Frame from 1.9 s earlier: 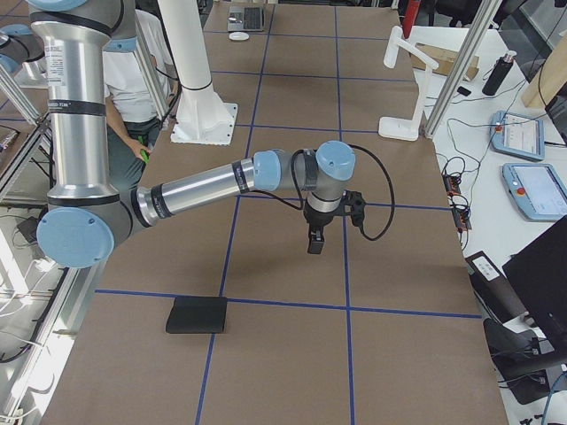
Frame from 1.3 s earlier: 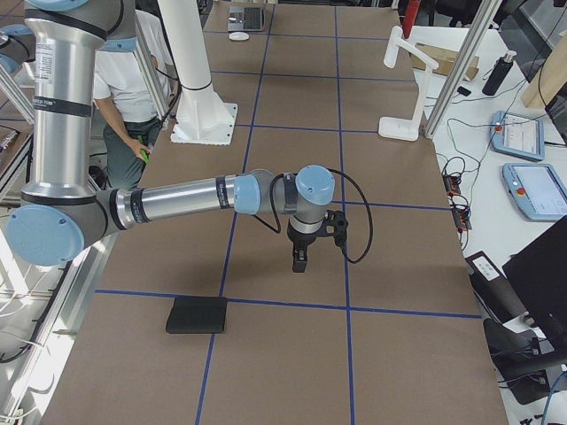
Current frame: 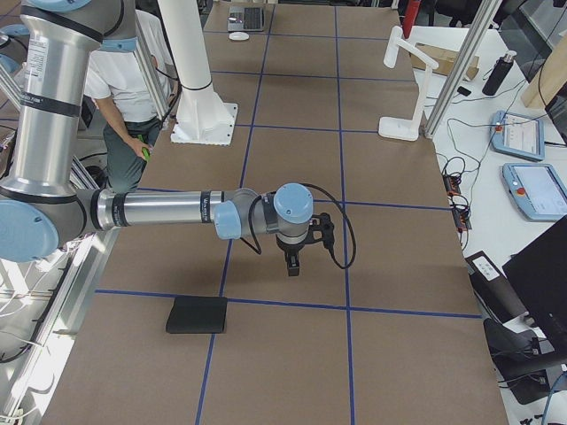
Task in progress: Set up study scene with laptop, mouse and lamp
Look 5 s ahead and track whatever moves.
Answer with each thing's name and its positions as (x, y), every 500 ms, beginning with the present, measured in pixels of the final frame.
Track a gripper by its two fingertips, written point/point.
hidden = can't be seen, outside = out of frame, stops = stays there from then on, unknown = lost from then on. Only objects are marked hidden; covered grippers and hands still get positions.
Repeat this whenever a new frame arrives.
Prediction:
robot's right gripper: (289, 240)/(293, 268) (265, 260)/(275, 287) (245, 279)/(260, 304) (225, 289)/(240, 314) (224, 296)/(236, 319) (234, 283)/(247, 305) (243, 273)/(256, 297) (260, 261)/(272, 288) (274, 254)/(286, 282) (282, 248)/(293, 276) (290, 242)/(298, 270)

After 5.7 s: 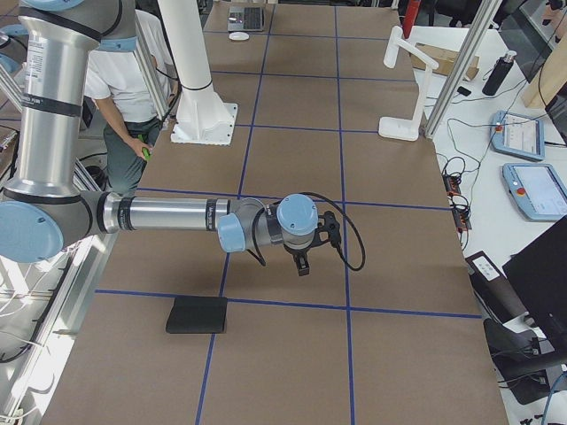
grey laptop: (247, 17) (247, 17) (247, 17) (258, 15) (276, 12) (295, 16) (314, 30) (322, 53) (318, 83) (315, 113) (321, 118)
robot's left gripper: outside outside outside outside outside outside outside (331, 7)/(332, 7) (323, 47)/(324, 47) (337, 75)/(338, 75) (347, 87)/(348, 87)
robot's right gripper: (294, 238)/(302, 267) (295, 237)/(302, 266) (295, 237)/(302, 266) (294, 238)/(301, 267) (294, 238)/(301, 267) (298, 239)/(306, 268) (301, 243)/(309, 272) (299, 249)/(305, 278) (296, 253)/(301, 283) stops

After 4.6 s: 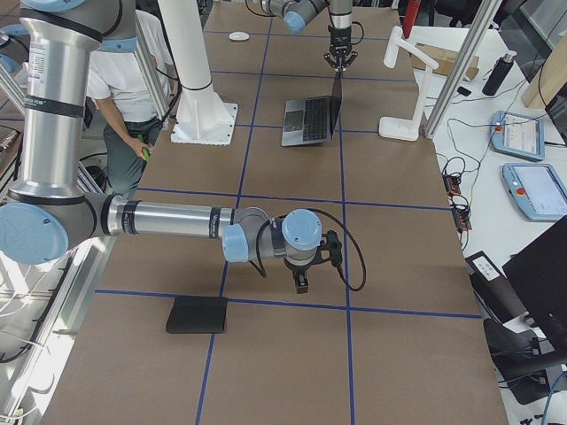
grey laptop: (315, 118) (323, 118) (330, 119) (334, 118) (337, 117) stops
robot's left gripper: (339, 78)/(340, 78) (347, 87)/(349, 87) (356, 82)/(357, 82) (361, 82)/(363, 82) (348, 70)/(364, 68) (329, 43)/(348, 43) (326, 34)/(343, 34) (327, 26)/(342, 27) (329, 19)/(344, 18) (329, 13)/(343, 12) (331, 6)/(344, 6)
robot's right gripper: (295, 255)/(300, 284) (295, 256)/(300, 286) (294, 256)/(299, 286) (294, 256)/(299, 286) (295, 255)/(300, 285) (288, 250)/(293, 280) (259, 275)/(273, 300) (238, 297)/(257, 317) (236, 300)/(256, 320) (229, 300)/(244, 321) (225, 294)/(238, 314)

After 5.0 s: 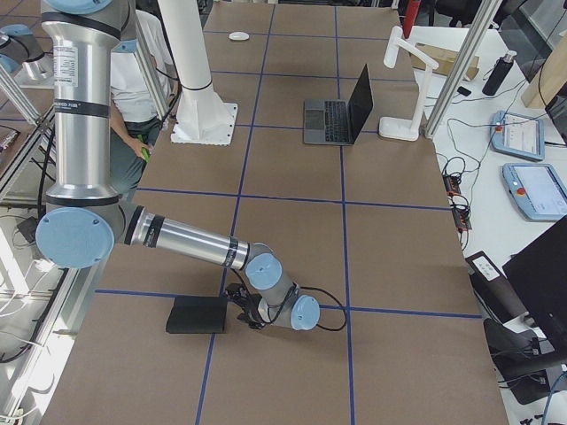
black mouse pad: (197, 315) (197, 315) (197, 315) (196, 315) (196, 315) (195, 315) (194, 315) (193, 314) (193, 311) (196, 297) (200, 282)
robot's left gripper: (331, 6)/(344, 6) outside outside outside outside outside stops
robot's right gripper: (225, 294)/(239, 314) (217, 291)/(229, 312) (218, 290)/(231, 310) (214, 295)/(228, 314) (209, 301)/(224, 320) (204, 302)/(218, 321) (201, 297)/(214, 318) (203, 292)/(214, 311) (206, 295)/(210, 302) (209, 294)/(209, 294) (216, 264)/(216, 264)

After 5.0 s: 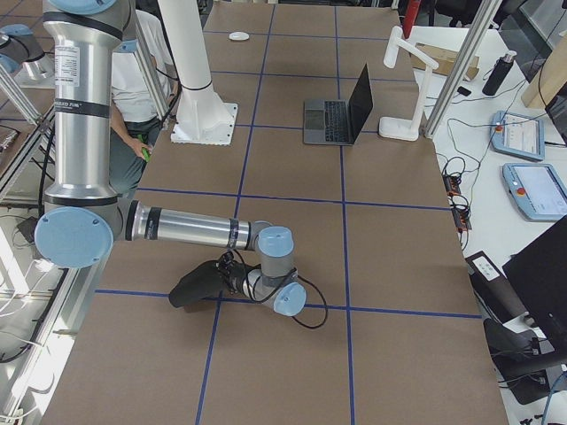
black mouse pad: (198, 283) (241, 256) (268, 233) (288, 211) (308, 189) (310, 182) (310, 177) stops
robot's left gripper: outside outside outside outside/(335, 2) outside/(336, 2) outside/(336, 1) outside outside outside outside outside
robot's right gripper: (215, 265)/(215, 265) (251, 235)/(251, 236) (290, 201)/(290, 201) (308, 180)/(308, 180) (322, 167)/(322, 167) (325, 157)/(325, 157) (327, 150)/(327, 156) (334, 144)/(334, 152) (341, 143)/(340, 153) (337, 161)/(334, 178) (331, 182)/(325, 201)

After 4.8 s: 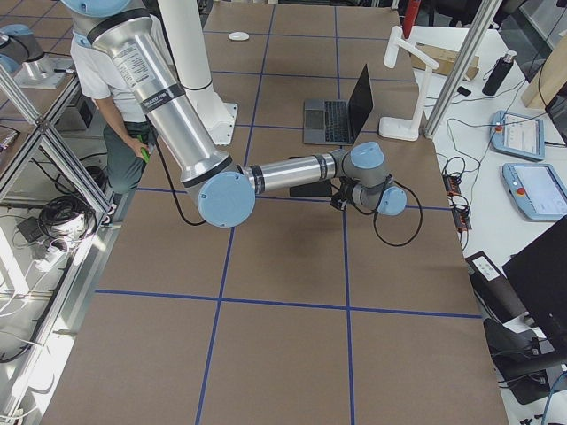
robot's left gripper: outside outside/(312, 3) (295, 5)/(294, 14) (280, 9)/(278, 17) (268, 11)/(268, 17) (262, 14)/(264, 20) (259, 21)/(262, 27) (256, 28)/(259, 35) (251, 32)/(253, 39) (247, 28)/(247, 37) (243, 30)/(243, 39)
robot's right gripper: (334, 176)/(329, 194) (324, 197)/(320, 216) (330, 225)/(335, 247) (341, 222)/(350, 249) (344, 213)/(354, 240) (344, 209)/(354, 236) (344, 209)/(354, 235) (344, 209)/(355, 235) (343, 208)/(354, 234) stops

